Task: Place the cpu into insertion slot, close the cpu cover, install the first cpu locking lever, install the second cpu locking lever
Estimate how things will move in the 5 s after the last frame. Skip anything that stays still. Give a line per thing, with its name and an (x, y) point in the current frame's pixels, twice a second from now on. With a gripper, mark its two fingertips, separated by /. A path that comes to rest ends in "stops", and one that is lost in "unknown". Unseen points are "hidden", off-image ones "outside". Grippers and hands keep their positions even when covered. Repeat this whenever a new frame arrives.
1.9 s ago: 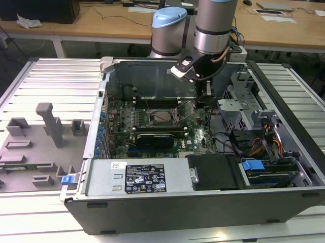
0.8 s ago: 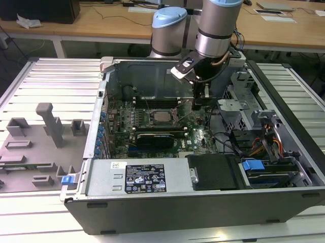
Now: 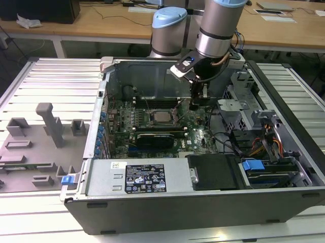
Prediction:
metal CPU socket cover: (182, 109) (180, 108) (175, 108) (170, 109) (165, 114) (163, 116) stops
gripper: (193, 109)/(193, 109) (189, 109)/(189, 109) (184, 110)/(184, 109) (178, 110)/(178, 109) (176, 110)/(176, 110) (171, 111)/(171, 110) (164, 113)/(164, 113) stops

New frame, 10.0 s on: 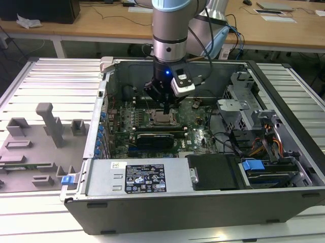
gripper: (168, 113)/(167, 113) (166, 113)/(166, 113) (166, 113)/(166, 113) (166, 114)/(166, 114) (162, 114)/(162, 114) (156, 116)/(156, 116) (154, 117)/(154, 117) (153, 118)/(153, 118) (154, 118)/(154, 118) (156, 118)/(155, 118) (156, 115)/(156, 115)

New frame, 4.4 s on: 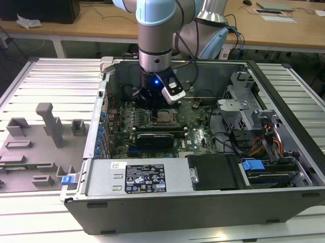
gripper: (155, 118)/(155, 118) (156, 116)/(156, 116) (159, 115)/(159, 115) (163, 114)/(163, 114) (164, 111)/(163, 111) (164, 110)/(163, 110) (164, 110)/(163, 110) (164, 109)/(164, 109) (163, 109)/(163, 109) (160, 109)/(160, 109) (159, 108)/(159, 108)

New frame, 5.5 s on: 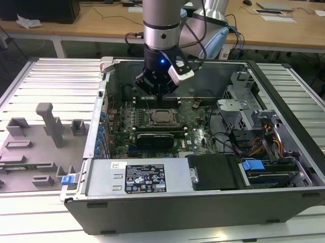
thin metal locking lever: (147, 103) (147, 103) (147, 103) (147, 103) (147, 103) (147, 103) (147, 103) (147, 103) (149, 103) (151, 103) (154, 104)
gripper: (160, 105)/(159, 105) (159, 103)/(159, 103) (154, 103)/(154, 103) (148, 103)/(148, 103) (143, 103)/(143, 103) (140, 99)/(140, 99) (139, 94)/(139, 94) (139, 96)/(139, 96) (142, 96)/(142, 96) (148, 97)/(148, 97) (154, 97)/(154, 97)

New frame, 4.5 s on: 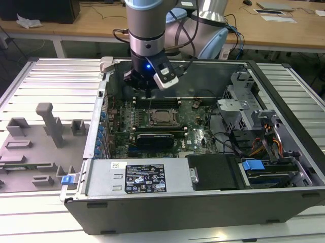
thin metal locking lever: (151, 103) (154, 104) (157, 104) (159, 105) stops
gripper: (148, 97)/(148, 97) (154, 97)/(154, 97) (161, 97)/(161, 97) (162, 97)/(162, 97) (164, 98)/(164, 98) (167, 99)/(166, 99) (167, 101)/(166, 101) stops

